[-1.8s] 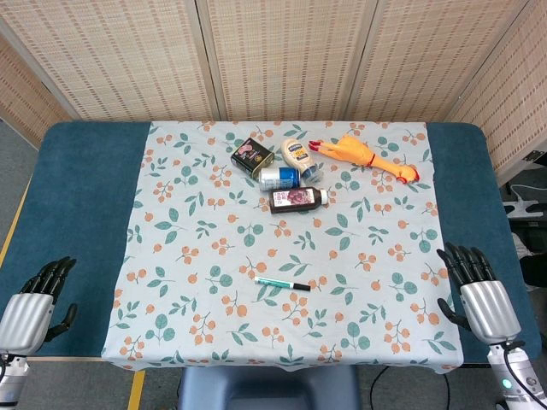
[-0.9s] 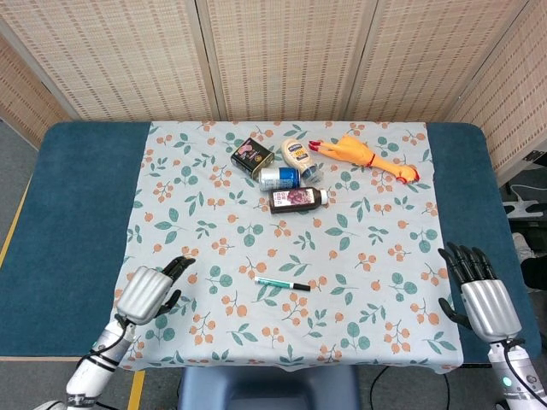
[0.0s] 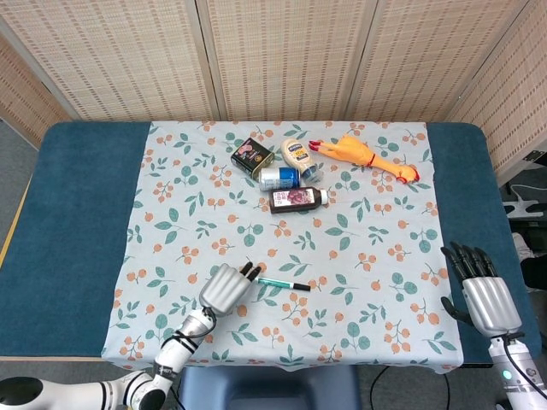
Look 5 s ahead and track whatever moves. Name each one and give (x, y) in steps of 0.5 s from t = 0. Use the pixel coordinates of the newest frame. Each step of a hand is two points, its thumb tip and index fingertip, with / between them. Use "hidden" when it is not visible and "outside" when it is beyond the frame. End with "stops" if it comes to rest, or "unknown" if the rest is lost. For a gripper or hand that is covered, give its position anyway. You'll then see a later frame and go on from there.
green and white marker with black cap: (283, 284) (283, 284) (283, 284) (283, 286) (282, 297) (281, 300) (281, 301) (279, 301) (277, 298) (276, 288) (268, 274)
left robot hand: (245, 290)/(260, 268) (258, 291)/(270, 272) (263, 292)/(274, 275) (264, 292)/(272, 278) (263, 295)/(270, 282) (265, 298)/(273, 285) (268, 301)/(277, 289) (271, 303)/(278, 291) (268, 301)/(275, 288) (259, 296)/(267, 279) (252, 286)/(256, 271)
right robot hand: (443, 298)/(441, 248) (443, 298)/(442, 248) (444, 297)/(443, 248) (445, 297)/(444, 247) (443, 298)/(442, 248) (442, 299)/(441, 249) (442, 300)/(441, 249) (443, 300)/(442, 249) (436, 300)/(434, 250) (404, 301)/(401, 256) (366, 289)/(362, 268)

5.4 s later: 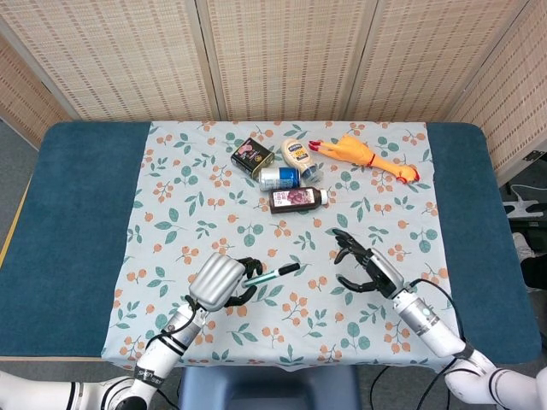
green and white marker with black cap: (272, 275) (276, 278) (279, 281) stops
left robot hand: (255, 287)/(259, 272) (259, 290)/(263, 276) (261, 292)/(266, 279) stops
right robot hand: (338, 278)/(335, 263) (316, 279)/(312, 264) (306, 282)/(300, 267) (302, 284)/(299, 272) (301, 284)/(299, 275) (300, 284)/(296, 273) (299, 283)/(295, 273) (299, 282)/(296, 275) (299, 282)/(297, 276) (299, 281)/(292, 272) (298, 283)/(292, 274)

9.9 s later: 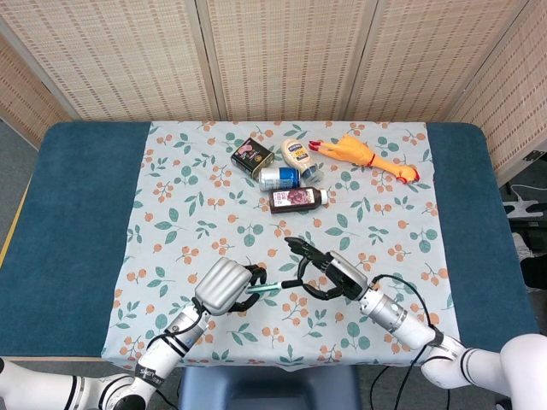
green and white marker with black cap: (274, 286) (270, 283) (255, 278) (244, 276) (240, 274) (246, 278) (248, 279) (249, 281) (247, 280) (246, 278) (243, 275)
left robot hand: (258, 295)/(262, 283) (254, 292)/(259, 280) (239, 286)/(245, 272) (227, 282)/(236, 264) (224, 281)/(234, 262) (230, 284)/(240, 265) (232, 285)/(242, 266) (233, 287)/(244, 267) (232, 286)/(242, 267) (230, 284)/(240, 265) (226, 282)/(237, 262)
right robot hand: (303, 285)/(300, 279) (311, 281)/(306, 275) (318, 282)/(305, 261) (310, 284)/(295, 253) (295, 280)/(284, 261) (273, 288)/(264, 272) (270, 286)/(263, 274) (269, 286)/(265, 276) (268, 285)/(264, 277) (268, 283)/(265, 275) (274, 276)/(272, 271)

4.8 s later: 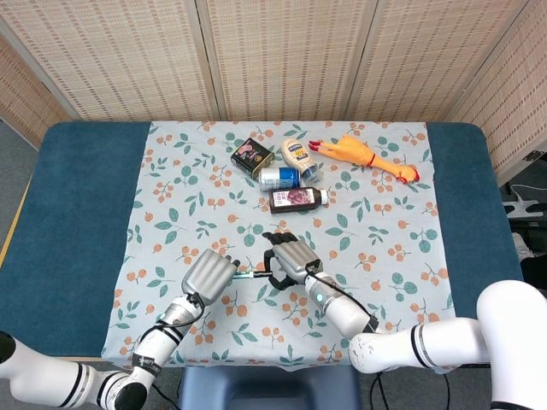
green and white marker with black cap: (244, 275) (241, 274) (244, 276) (243, 274) (244, 276) (244, 277) (244, 276) (243, 274) (238, 271) (235, 275) (235, 283)
left robot hand: (227, 282)/(238, 263) (225, 281)/(235, 261) (228, 283)/(238, 264) (227, 281)/(237, 261) (227, 283)/(238, 264) (228, 284)/(238, 265) (228, 283)/(238, 264) (226, 281)/(236, 262) (221, 278)/(231, 258) (218, 281)/(229, 262) (217, 288)/(230, 261)
right robot hand: (270, 278)/(268, 272) (279, 274)/(279, 271) (268, 280)/(253, 252) (263, 284)/(256, 269) (261, 282)/(256, 271) (260, 282)/(257, 273) (260, 281)/(258, 273) (263, 279)/(262, 271) (272, 275)/(271, 270) (304, 270)/(295, 239) (338, 278)/(323, 230)

